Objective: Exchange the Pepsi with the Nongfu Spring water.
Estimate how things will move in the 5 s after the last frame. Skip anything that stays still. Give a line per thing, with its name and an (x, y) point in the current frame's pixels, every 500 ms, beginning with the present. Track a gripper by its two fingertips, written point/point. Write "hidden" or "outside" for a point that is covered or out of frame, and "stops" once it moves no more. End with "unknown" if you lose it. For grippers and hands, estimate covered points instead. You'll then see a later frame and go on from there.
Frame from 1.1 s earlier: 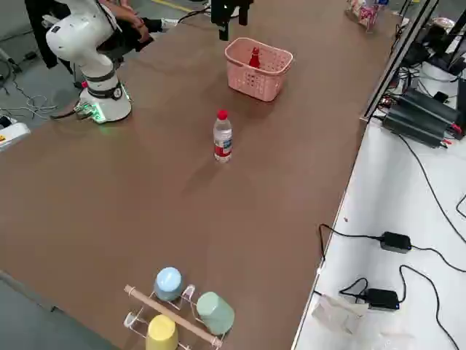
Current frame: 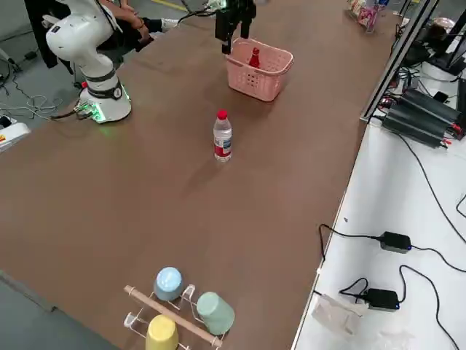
clear water bottle with red cap: (223, 136) (223, 136) (223, 136) (223, 136) (223, 136) (223, 136) (223, 136) (223, 136) (236, 105) (251, 66) (263, 37)
small red cola bottle: (254, 66) (254, 66) (254, 66) (254, 66) (254, 66) (253, 66) (253, 66) (253, 66) (269, 46) (288, 21) (304, 2)
left gripper: (226, 53)/(245, 38) (232, 90)/(248, 73) (229, 111)/(244, 94) (220, 122)/(233, 106) (217, 127)/(229, 111) (218, 126)/(228, 113) (219, 124)/(227, 114) (220, 123)/(226, 116) (233, 90)/(238, 84) (249, 50)/(254, 44) (261, 21)/(266, 15)
right gripper: outside (272, 24)/(280, 17) (266, 33)/(274, 28) (257, 49)/(264, 45) (250, 58)/(258, 53) (249, 58)/(256, 54) (251, 57)/(256, 53) (253, 55)/(257, 53) outside outside outside

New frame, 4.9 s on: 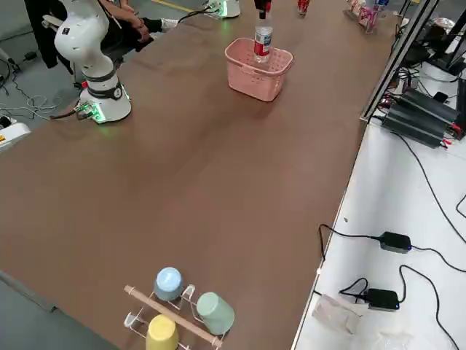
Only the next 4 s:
clear water bottle with red cap: (264, 35) (259, 47) (255, 57) (252, 58) (249, 60) stops
small red cola bottle: (304, 1) (307, 8) (310, 14) (310, 19) (310, 23) stops
left gripper: (262, 18)/(267, 12) (259, 32)/(263, 27) (256, 45)/(260, 39) (256, 48)/(263, 42) (256, 52)/(265, 45) (255, 64)/(265, 52) (253, 77)/(264, 61) (245, 76)/(258, 58) (235, 66)/(251, 49)

